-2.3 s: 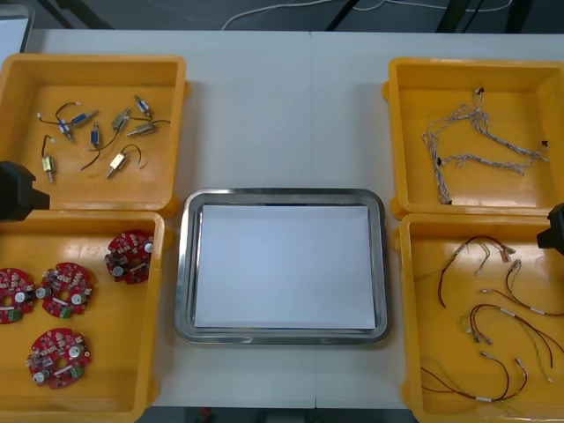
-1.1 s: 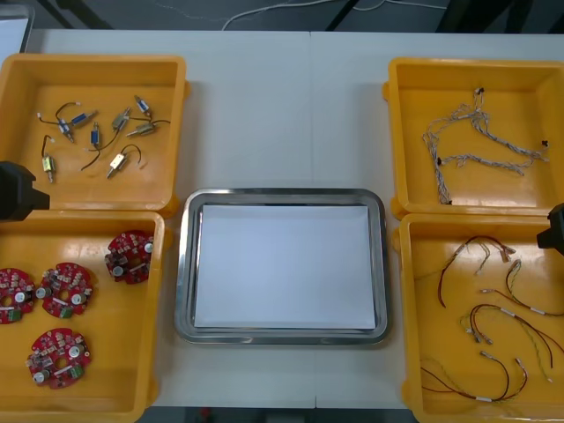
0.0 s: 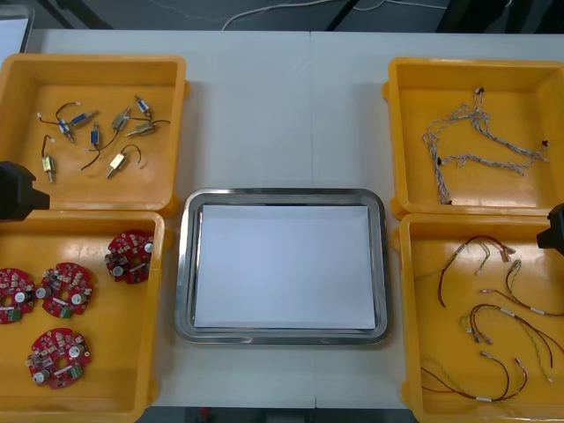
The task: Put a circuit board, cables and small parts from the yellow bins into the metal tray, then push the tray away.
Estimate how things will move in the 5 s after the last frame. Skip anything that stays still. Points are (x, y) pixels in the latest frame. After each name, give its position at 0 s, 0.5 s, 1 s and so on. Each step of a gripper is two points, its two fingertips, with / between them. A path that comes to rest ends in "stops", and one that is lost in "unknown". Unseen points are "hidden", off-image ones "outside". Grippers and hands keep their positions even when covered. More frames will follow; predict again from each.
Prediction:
robot's left gripper: (46, 203)/(11, 206) (46, 203)/(11, 206) (46, 203)/(11, 206) (46, 203)/(11, 206) (46, 206)/(12, 210) (51, 216)/(18, 219) (4, 275)/outside outside (19, 294)/outside (27, 298)/outside (36, 305)/(3, 296)
robot's right gripper: (540, 244)/outside (540, 244)/outside (540, 244)/outside (540, 244)/outside (540, 239)/outside (548, 266)/outside (544, 287)/(562, 264) (538, 300)/(554, 274) (521, 313)/(536, 288) (524, 328)/(537, 302) (514, 332)/(526, 307)

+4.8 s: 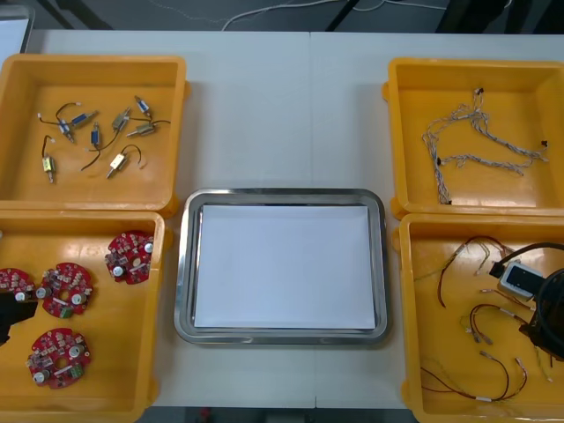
red, black and yellow cable: (512, 331) (512, 331) (512, 331) (512, 331) (512, 331) (512, 332) (510, 336) (509, 331) (510, 310) (511, 289) (510, 265)
robot's left gripper: (32, 308)/(0, 298) (53, 302)/(23, 295) (56, 308)/(26, 302) (61, 317)/(32, 312) (73, 313)/(45, 307) (74, 312)/(46, 306) (77, 309)/(50, 302) (78, 311)/(51, 305) (74, 311)/(53, 306) (66, 310)/(63, 309) (67, 306)/(64, 306)
robot's right gripper: (522, 330)/(535, 304) (508, 333)/(521, 308) (505, 340)/(518, 315) (502, 341)/(514, 316) (502, 341)/(514, 316) (501, 340)/(513, 315) (506, 327)/(506, 326) (505, 324)/(506, 323) (528, 314)/(528, 313) (536, 296)/(537, 295) (529, 264)/(530, 264)

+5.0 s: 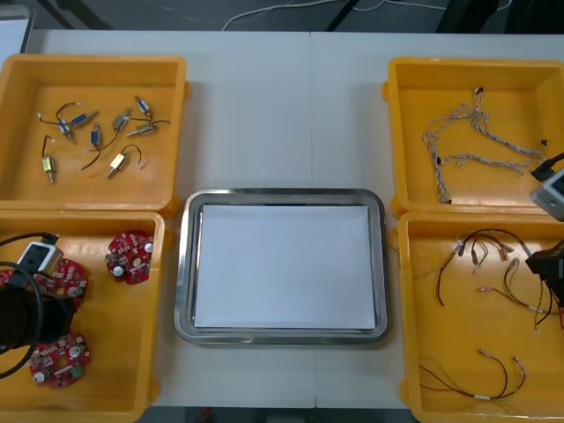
round red circuit board: (61, 285) (60, 267) (34, 260) (53, 239) (78, 227) (111, 229) (145, 230) (165, 231) hidden hidden hidden
red, black and yellow cable: (510, 265) (495, 249) (500, 236) stops
robot's left gripper: (67, 306)/(64, 306) (65, 291)/(62, 290) (35, 288)/(32, 287) (46, 264)/(42, 263) (81, 250)/(77, 250) (125, 243)/(121, 243) (159, 247)/(155, 248) (199, 255)/(195, 255) (229, 259)/(225, 259) (237, 269)/(233, 269) (229, 290)/(225, 290)
robot's right gripper: (529, 264)/(530, 264) (510, 251)/(511, 250) (515, 240)/(516, 240) stops

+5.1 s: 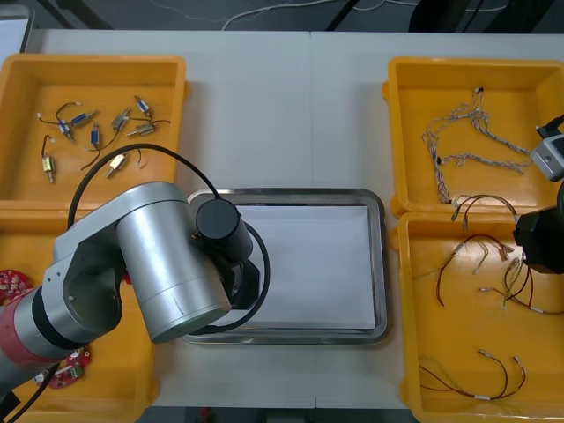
red, black and yellow cable: (501, 234) (501, 234) (501, 234) (500, 235) (497, 236) (494, 238) (482, 240) (432, 248) (372, 265) (332, 275) (322, 281)
robot's left gripper: (228, 292)/(225, 292) (233, 302)/(229, 302) (238, 293)/(235, 293) (237, 295)/(233, 295) (247, 295)/(217, 294) (240, 265)/(208, 266) (180, 201)/(147, 209) (124, 171)/(90, 174) (86, 162)/(53, 168) (81, 158)/(50, 163) (77, 154)/(47, 161)
robot's right gripper: (517, 238)/(518, 238) (517, 238)/(518, 238) (517, 238)/(518, 238) (517, 238)/(518, 238) (517, 238)/(518, 238) (517, 238)/(518, 238) (502, 242)/(503, 242) (444, 247)/(444, 246) (384, 266)/(384, 265) (327, 265)/(327, 265) (327, 271)/(327, 270)

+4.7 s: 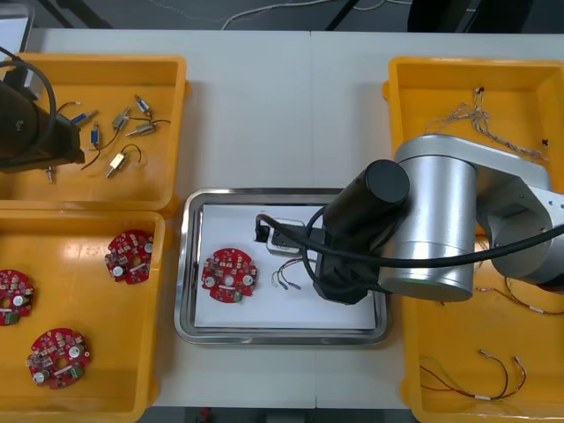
red, black and yellow cable: (323, 277) (322, 283) (321, 290) stops
robot's left gripper: (81, 159)/(50, 165) (75, 150)/(45, 156) (63, 152)/(34, 156) (55, 149)/(27, 155) (50, 148)/(24, 154) (57, 155)/(32, 160) (66, 160)/(42, 164) (71, 167)/(48, 171) (72, 163)/(50, 169) (70, 167)/(50, 172) (65, 168)/(58, 170)
robot's right gripper: (324, 266)/(324, 265) (320, 281)/(320, 280) (316, 295)/(316, 294) (311, 306)/(312, 276) (318, 298)/(320, 268) (329, 256)/(343, 228) (345, 231)/(372, 212) (394, 198)/(427, 191) (451, 188)/(485, 187) (488, 181)/(524, 184) (487, 170)/(520, 167)

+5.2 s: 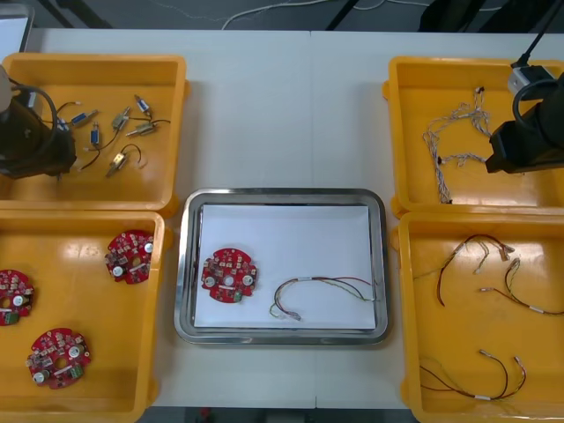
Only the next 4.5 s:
small metal solenoid: (55, 161) (42, 152) (53, 131) (94, 140) (141, 177) (180, 206) (206, 221) (219, 224) stops
robot's left gripper: (65, 170)/(58, 172) (51, 166)/(42, 166) (61, 132)/(52, 133) (106, 138)/(97, 140) (160, 182)/(151, 184) (187, 216)/(178, 218) (214, 226)/(206, 227) (226, 229)/(218, 230) (225, 228)/(218, 229) (233, 226)/(208, 228)
robot's right gripper: (489, 169)/(521, 165) (499, 163)/(525, 154) (498, 153)/(519, 138) (504, 160)/(519, 140) (505, 158)/(521, 139) (498, 163)/(513, 144) (482, 179)/(495, 159) (478, 174)/(492, 155) (485, 165)/(485, 165) (482, 165)/(482, 164)

